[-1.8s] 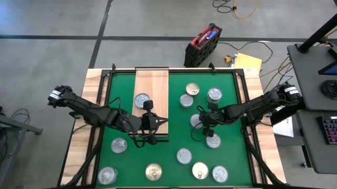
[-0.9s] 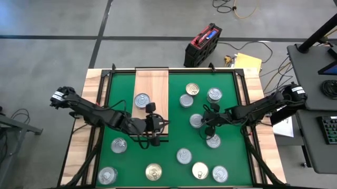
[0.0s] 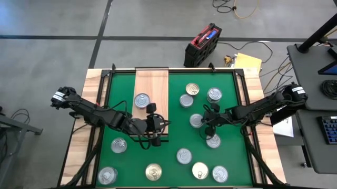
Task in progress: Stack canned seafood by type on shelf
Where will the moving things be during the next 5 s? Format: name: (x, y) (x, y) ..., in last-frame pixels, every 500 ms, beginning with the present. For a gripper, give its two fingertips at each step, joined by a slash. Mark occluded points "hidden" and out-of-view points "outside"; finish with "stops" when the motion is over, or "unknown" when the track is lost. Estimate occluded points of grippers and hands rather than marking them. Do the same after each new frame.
plain-lid silver can: (197, 121) (198, 121) (199, 120) (202, 119) (205, 118) (208, 119) hidden hidden hidden hidden hidden
robot's left gripper: (171, 122)/(171, 122) (171, 122)/(171, 122) (171, 122)/(171, 122) (171, 122)/(171, 122) (171, 122)/(171, 122) (171, 122)/(171, 122) (171, 122)/(171, 122) (170, 122)/(170, 122) (167, 124)/(167, 124) (160, 127)/(160, 127) (154, 123)/(154, 123)
robot's right gripper: (204, 121)/(204, 121) (204, 121)/(204, 121) (203, 119)/(203, 119) (206, 120)/(206, 120) (208, 120)/(208, 120) (210, 120)/(210, 120) (215, 121)/(215, 121) (208, 120)/(208, 120) (205, 126)/(201, 118) (208, 124)/(203, 118) (208, 122)/(204, 118)

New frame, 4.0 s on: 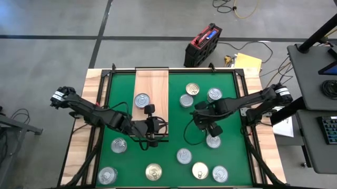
plain-lid silver can: hidden hidden hidden hidden hidden (169, 108) (164, 111) (164, 110) stops
robot's left gripper: (167, 124)/(167, 124) (160, 127)/(160, 127) (154, 123)/(154, 123) (145, 113)/(145, 113) (137, 107)/(137, 107) (132, 99)/(132, 99) stops
robot's right gripper: (205, 126)/(201, 118) (208, 124)/(203, 118) (208, 122)/(204, 118) (203, 122)/(201, 118) (188, 106)/(188, 102) (171, 107)/(171, 105) (168, 110)/(168, 109) (167, 108)/(168, 107) (167, 107)/(168, 106) (166, 106)/(168, 105) (166, 109)/(167, 107)

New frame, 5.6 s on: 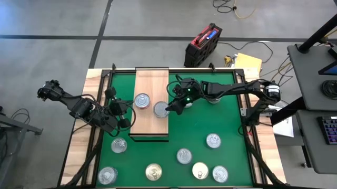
plain-lid silver can: (161, 110) (161, 111) (161, 111) (161, 111) (161, 112) (161, 116) (161, 119) stops
robot's left gripper: (134, 101)/(134, 101) (134, 101)/(134, 101) (135, 102)/(135, 102) (137, 107)/(137, 107) (137, 107)/(137, 107) (137, 107)/(137, 107) (137, 108)/(137, 108) (138, 111)/(138, 111) (141, 113)/(141, 113) stops
robot's right gripper: (166, 109)/(168, 105) (165, 109)/(166, 103) (168, 100)/(169, 95) (167, 98)/(167, 98) (162, 103)/(162, 103) (161, 108)/(161, 108) (165, 107)/(165, 107) (172, 114)/(172, 114) (171, 116)/(171, 116) (168, 118)/(168, 118) (169, 113)/(169, 113)

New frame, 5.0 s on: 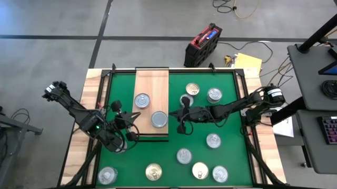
robot's left gripper: (140, 113)/(140, 113) (140, 112)/(140, 112) (140, 112)/(140, 112) (140, 112)/(140, 112) (141, 113)/(141, 113) (143, 116)/(143, 116) (147, 120)/(147, 120) (147, 120)/(147, 120) (151, 122)/(151, 122) stops
robot's right gripper: (169, 113)/(169, 113) (163, 107)/(163, 107) (160, 111)/(160, 111) (160, 113)/(160, 113) (169, 108)/(169, 108) (185, 123)/(185, 123) (200, 131)/(200, 131) (211, 136)/(211, 136) (220, 140)/(220, 140) (222, 136)/(222, 136) (219, 136)/(219, 136)

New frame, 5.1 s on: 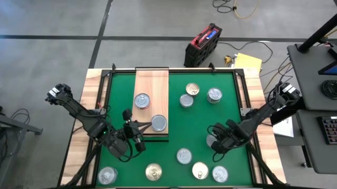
gold pull-tab can: (200, 170) (200, 170) (200, 170) (200, 170) (200, 170) (198, 165) (199, 161) stops
robot's left gripper: (152, 123)/(152, 123) (159, 130)/(159, 130) (170, 140)/(170, 140) (180, 150)/(180, 150) (184, 155)/(184, 155) (183, 156)/(183, 156) (184, 162)/(184, 162) (189, 161)/(189, 161) (192, 162)/(192, 162) (196, 164)/(196, 164) (195, 165)/(195, 165)
robot's right gripper: (217, 137)/(217, 137) (209, 142)/(209, 141) (207, 151)/(207, 151) (206, 161)/(206, 161) (201, 167)/(201, 167) (197, 161)/(197, 161) (199, 154)/(199, 154) (211, 153)/(211, 153) (211, 157)/(211, 157) (210, 158)/(211, 157) (208, 160)/(209, 157)

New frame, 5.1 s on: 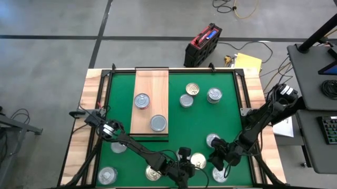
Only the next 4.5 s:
robot's right gripper: (208, 161)/(209, 157) (206, 162)/(208, 156) (202, 159)/(205, 152) (202, 159)/(205, 152) (203, 160)/(206, 153) (203, 161)/(206, 154) (202, 162)/(204, 155) (200, 162)/(203, 155) (200, 162)/(202, 156) (198, 163)/(200, 158)

